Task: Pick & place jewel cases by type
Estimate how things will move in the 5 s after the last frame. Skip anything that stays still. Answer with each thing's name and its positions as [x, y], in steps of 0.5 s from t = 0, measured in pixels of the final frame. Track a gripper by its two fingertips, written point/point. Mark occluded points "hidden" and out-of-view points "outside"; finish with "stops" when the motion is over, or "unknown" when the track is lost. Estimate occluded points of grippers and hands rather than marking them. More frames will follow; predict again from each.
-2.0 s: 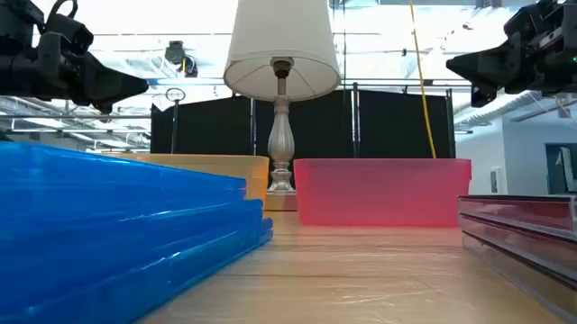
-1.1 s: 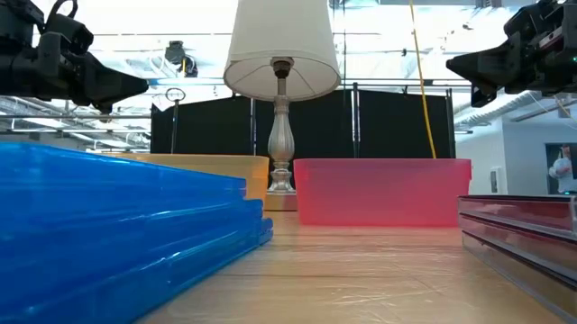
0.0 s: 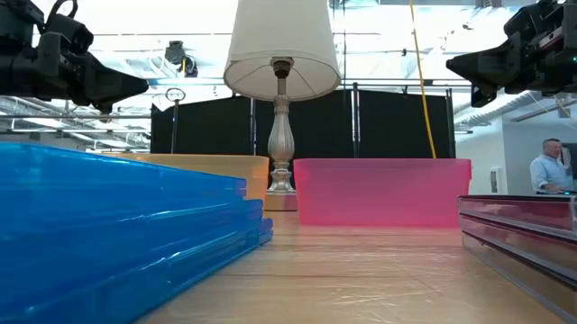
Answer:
left gripper: [146, 85]/[144, 88] [146, 85]/[144, 88] [146, 85]/[144, 88] [146, 85]/[144, 88] [146, 85]/[144, 88] [146, 85]/[144, 88] [146, 85]/[144, 88] [145, 77]/[144, 82] [141, 52]/[141, 59] [149, 39]/[149, 46] outside

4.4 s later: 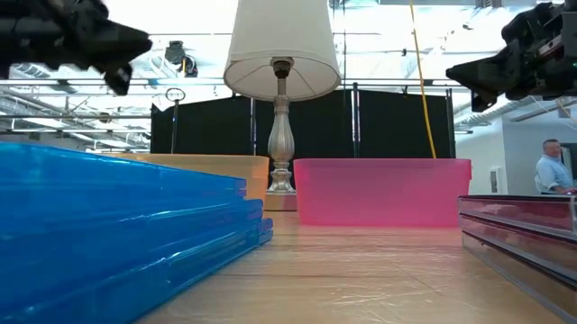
left gripper: [149, 39]/[149, 46] outside outside outside outside outside outside [568, 5]/[563, 14] outside outside [575, 193]/[575, 198]

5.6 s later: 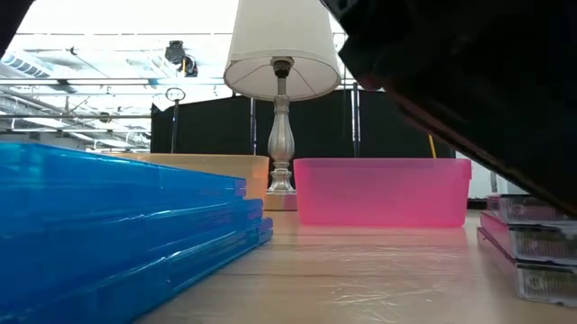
left gripper: [575, 212]/[575, 214] [575, 198]/[575, 202] [575, 191]/[575, 196] [575, 191]/[575, 196] [575, 171]/[575, 176] [575, 159]/[575, 164] [575, 152]/[575, 157] [569, 184]/[558, 189] [575, 182]/[574, 188] [575, 180]/[575, 185] [575, 212]/[575, 217]

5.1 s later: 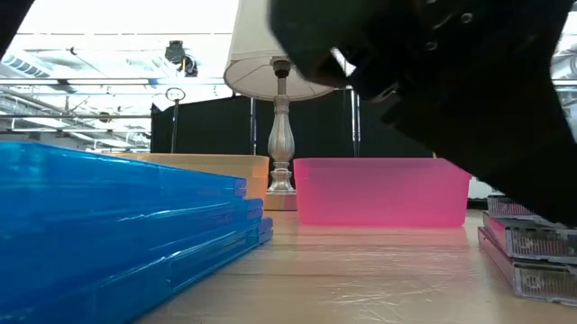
clear jewel case with dark cover: [540, 206] [542, 206] [551, 206] [564, 207] [572, 196] [568, 84] hidden hidden hidden hidden [386, 14]
clear jewel case with pinkish edge: [540, 238] [540, 238] [545, 236] [552, 233] [554, 231] [545, 231] stops
clear jewel case with pinkish edge: [539, 271] [539, 271] [543, 268] [550, 264] [552, 262] [544, 260] stops
left gripper: [575, 221]/[575, 225] [575, 224]/[575, 227] [575, 228]/[575, 230] [575, 225]/[575, 227] [575, 221]/[575, 224] outside outside outside outside outside [170, 41]/[170, 50]

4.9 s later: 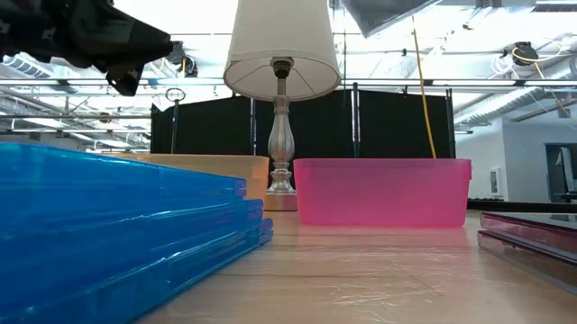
clear jewel case with dark cover: [391, 2] [366, 64] [357, 112] [357, 141] [369, 163] [375, 177] hidden hidden hidden hidden hidden
left gripper: [170, 40]/[170, 50] [170, 45]/[170, 54] [170, 45]/[170, 54] [159, 36]/[159, 44] [148, 28]/[148, 36] [148, 28]/[148, 36] [149, 29]/[149, 36] [150, 29]/[150, 36] [150, 29]/[150, 36] [180, 22]/[179, 29] [216, 13]/[214, 21]
right gripper: outside [401, 43]/[398, 40] [386, 88]/[382, 85] [381, 120]/[379, 116] [393, 140]/[389, 137] [397, 156]/[385, 158] [407, 123]/[392, 124] [420, 77]/[402, 76] [432, 31]/[413, 28] outside outside

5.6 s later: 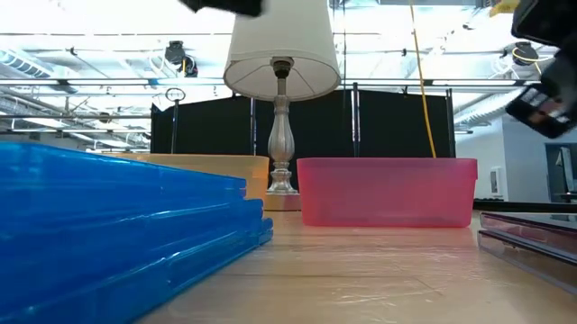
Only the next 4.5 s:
right gripper: outside outside outside [361, 11]/[365, 15] [308, 2]/[312, 2] [227, 22]/[231, 26] [223, 64]/[226, 73] [257, 77]/[262, 86] [267, 78]/[273, 87] [277, 79]/[284, 89]

